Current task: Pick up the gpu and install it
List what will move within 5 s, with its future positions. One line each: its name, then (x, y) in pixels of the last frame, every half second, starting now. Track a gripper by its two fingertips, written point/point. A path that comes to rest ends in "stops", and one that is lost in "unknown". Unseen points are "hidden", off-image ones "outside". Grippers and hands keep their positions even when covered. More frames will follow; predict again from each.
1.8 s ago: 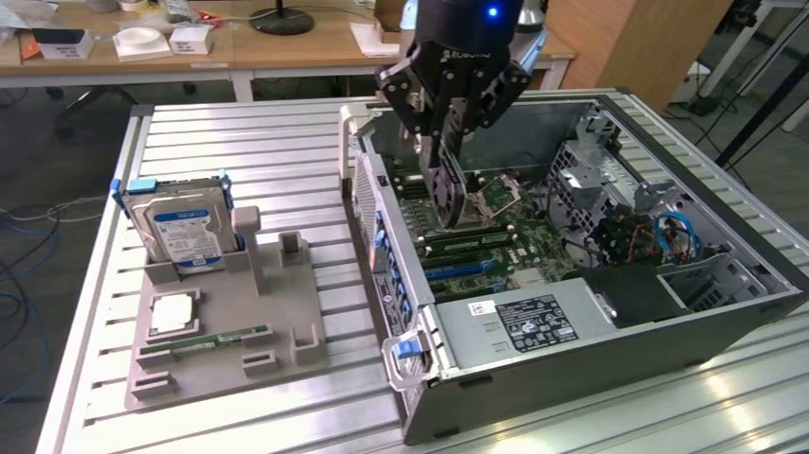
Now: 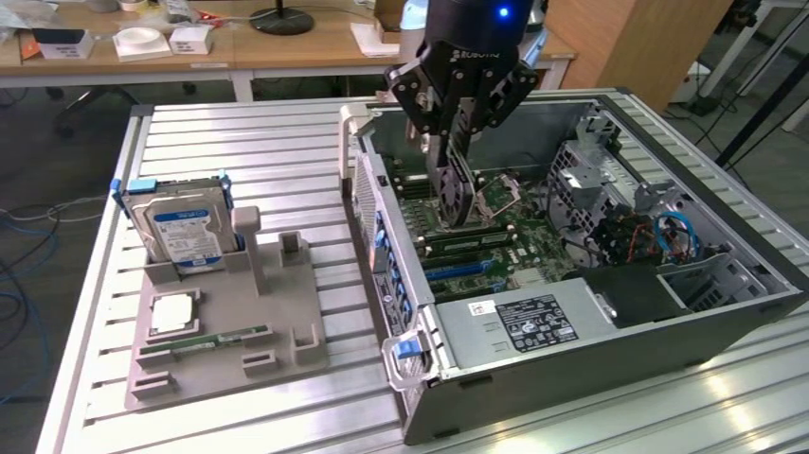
graphics card with black fan: (444, 161) (447, 161) (450, 160) (453, 159) (456, 159) (459, 158) (463, 158) (466, 158) (469, 157) stops
gripper: (450, 158)/(435, 159) (450, 158)/(435, 159) (451, 158)/(437, 159) (457, 157)/(442, 159) (461, 157)/(446, 158) (465, 157)/(450, 158) (468, 156)/(454, 157) (472, 156)/(457, 157) (475, 156)/(460, 157) stops

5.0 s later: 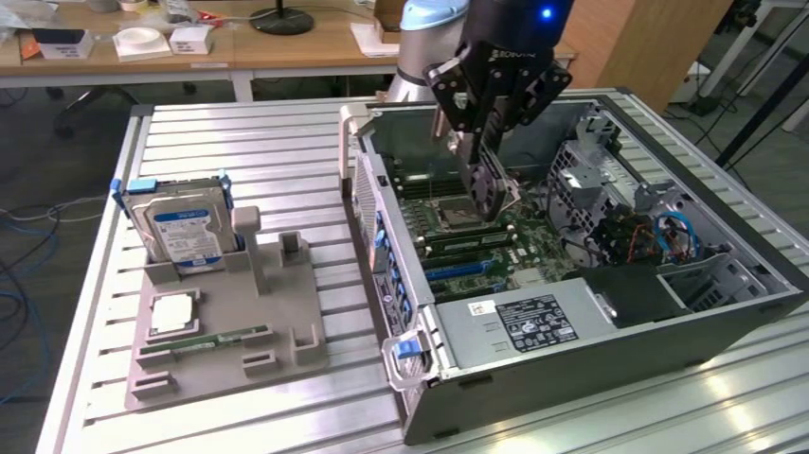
graphics card with black fan: (474, 156) (476, 156) (478, 156) (479, 156) (481, 156) (483, 156) (485, 156) (486, 156) stops
gripper: (479, 155)/(465, 156) (481, 155)/(467, 156) (483, 155)/(469, 156) (484, 155)/(470, 156) (486, 155)/(472, 156) (488, 155)/(474, 156) (489, 154)/(475, 156) stops

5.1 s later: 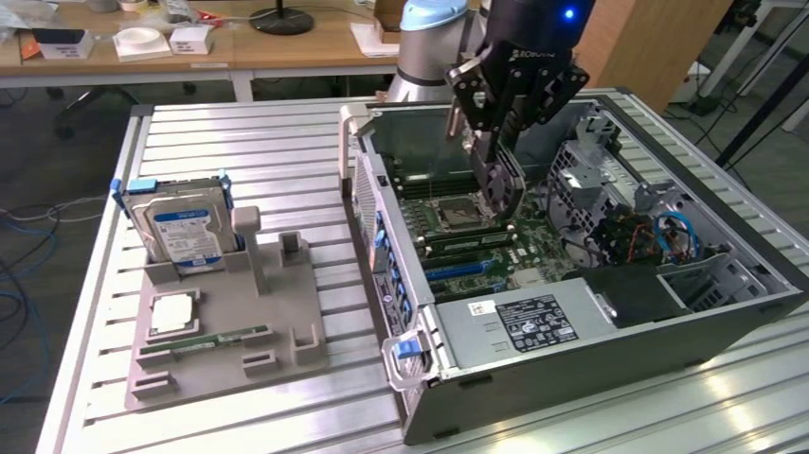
graphics card with black fan: (492, 155) (493, 155) (496, 155) (498, 154) (499, 154) (499, 154) (501, 153) (503, 153) (509, 152) stops
gripper: (496, 154)/(481, 155) (497, 154)/(483, 155) (500, 153)/(486, 155) (502, 153)/(488, 154) (504, 153)/(490, 154) (504, 153)/(490, 154) (504, 153)/(490, 154) (507, 153)/(493, 154) (514, 152)/(500, 153) stops

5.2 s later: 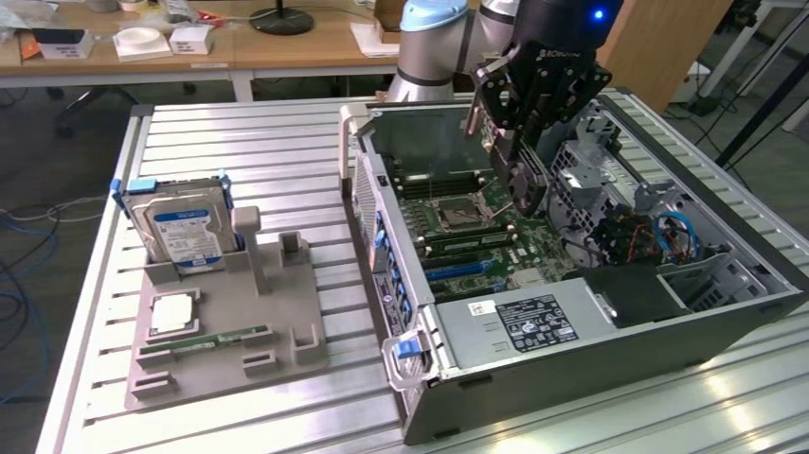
graphics card with black fan: (513, 151) (516, 151) (520, 151) (523, 150) (525, 150) (528, 150) stops
gripper: (517, 152)/(503, 153) (517, 152)/(503, 153) (520, 152)/(506, 153) (526, 151)/(512, 152) (532, 151)/(518, 152) (537, 150)/(524, 151) stops

